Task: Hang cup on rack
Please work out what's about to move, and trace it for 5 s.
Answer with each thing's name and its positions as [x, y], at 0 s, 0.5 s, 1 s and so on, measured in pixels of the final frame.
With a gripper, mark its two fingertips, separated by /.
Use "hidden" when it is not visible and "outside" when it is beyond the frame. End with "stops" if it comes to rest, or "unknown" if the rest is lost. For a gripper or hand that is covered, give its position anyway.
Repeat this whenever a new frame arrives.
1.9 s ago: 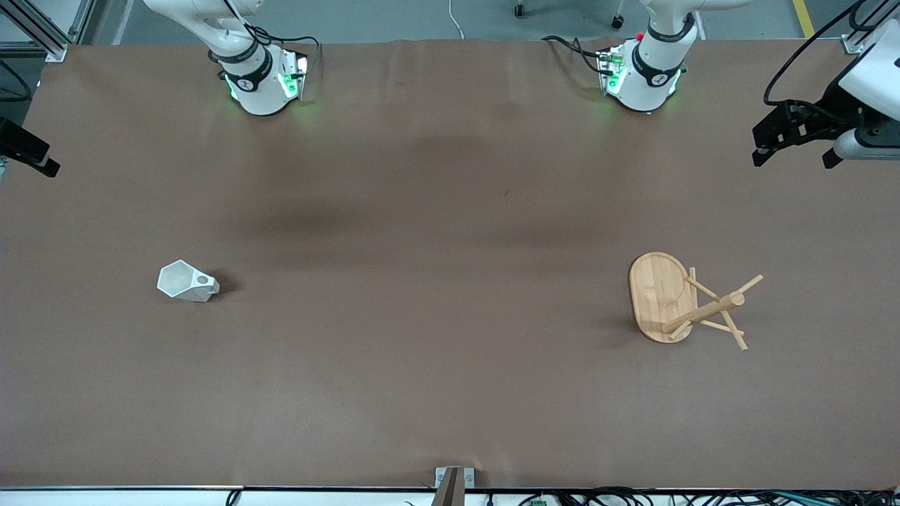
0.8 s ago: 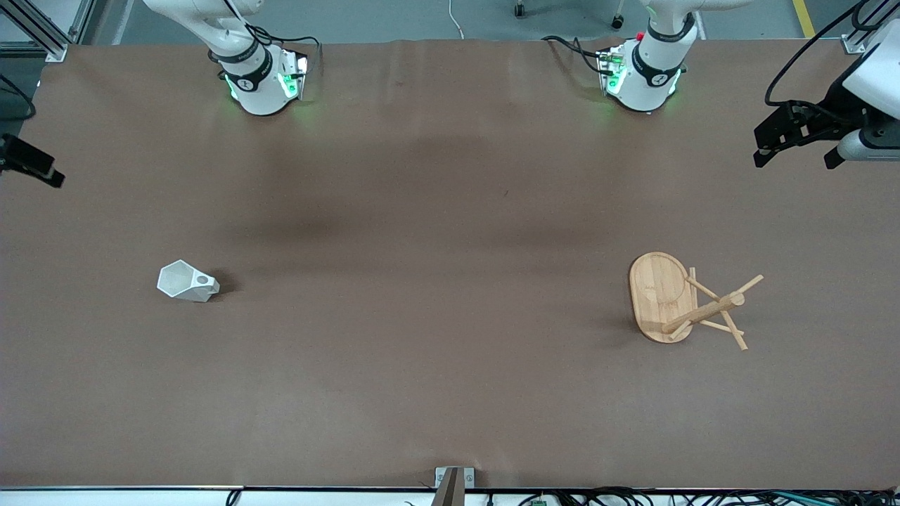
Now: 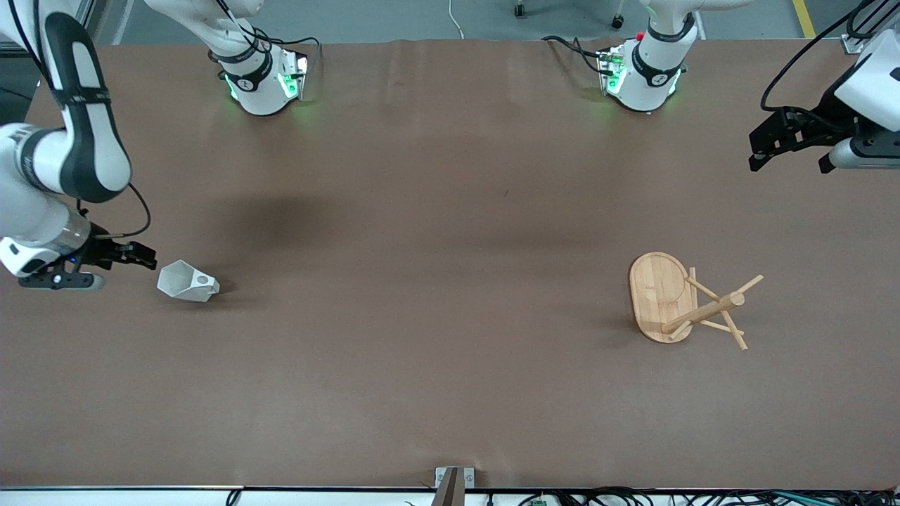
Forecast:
white faceted cup: [187, 281] [187, 281] [187, 281] [187, 281] [188, 281] [185, 274] [286, 249] [356, 216] [386, 188] [394, 177] [396, 180]
robot's left gripper: [755, 166]/[819, 168] [751, 167]/[815, 169] [749, 167]/[813, 170] [749, 168]/[813, 170] [739, 166]/[802, 170] [645, 142]/[704, 159] [519, 128]/[568, 159] [419, 109]/[458, 150] [407, 140]/[434, 184] [403, 147]/[424, 192] [402, 156]/[418, 195]
robot's right gripper: [108, 263]/[149, 263] [144, 272]/[181, 272] [152, 276]/[181, 275] [164, 278]/[178, 278] [171, 281]/[173, 281] [163, 274]/[165, 273] [274, 254]/[275, 253] [351, 221]/[352, 220] [383, 194]/[383, 193] [393, 181]/[393, 180] [394, 180]/[394, 179]

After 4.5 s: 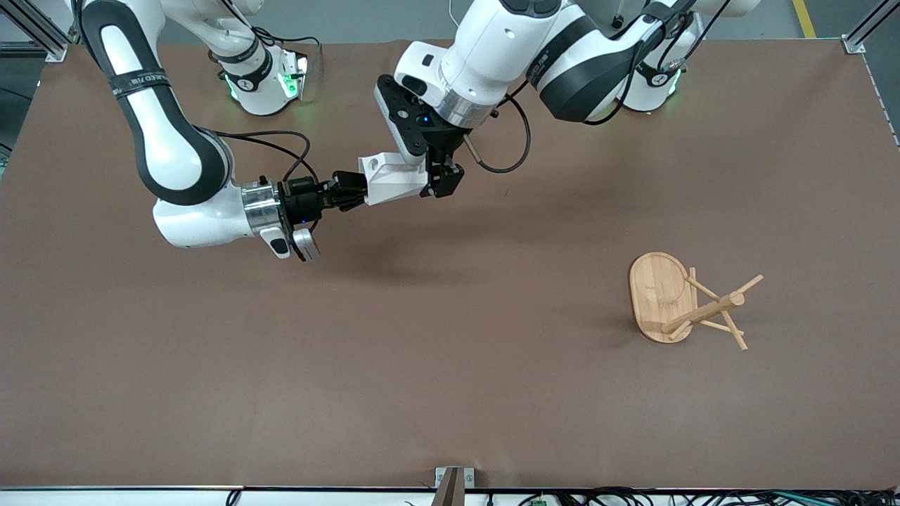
white faceted cup: [394, 177] [396, 180] [397, 183] [399, 185] [439, 207] [486, 230] [570, 252] [629, 267] [646, 272] [649, 274] [657, 277]
robot's left gripper: [403, 148]/[424, 192] [402, 156]/[418, 195] [402, 159]/[415, 193] [409, 167]/[423, 201] [434, 182]/[453, 214] [480, 200]/[514, 219] [554, 231]/[591, 240] [626, 241]/[663, 247] [632, 249]/[667, 256] [637, 251]/[671, 259] [645, 252]/[679, 261]
robot's right gripper: [392, 181]/[393, 180] [394, 180]/[394, 179] [393, 180]/[394, 179] [370, 182]/[372, 174] [242, 214]/[267, 205] [132, 227]/[173, 225] [61, 192]/[111, 194] [8, 161]/[65, 168] outside/[52, 171] stops

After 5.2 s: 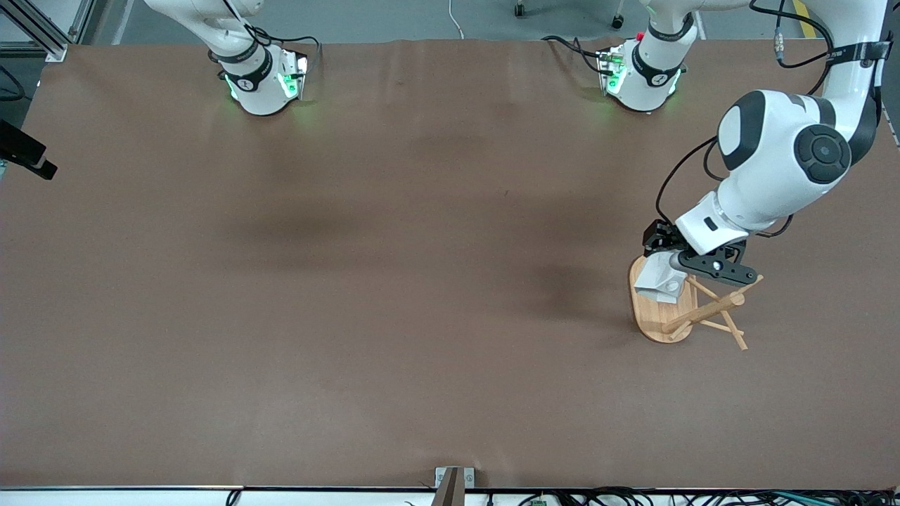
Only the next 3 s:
white faceted cup: [661, 278] [673, 280] [680, 283] [687, 299] stops
robot's left gripper: [649, 253]/[682, 262] [662, 256]/[694, 265] [668, 259]/[700, 268] [670, 260]/[713, 272] [693, 223]/[742, 229] [734, 183]/[793, 183] [744, 154]/[805, 154]

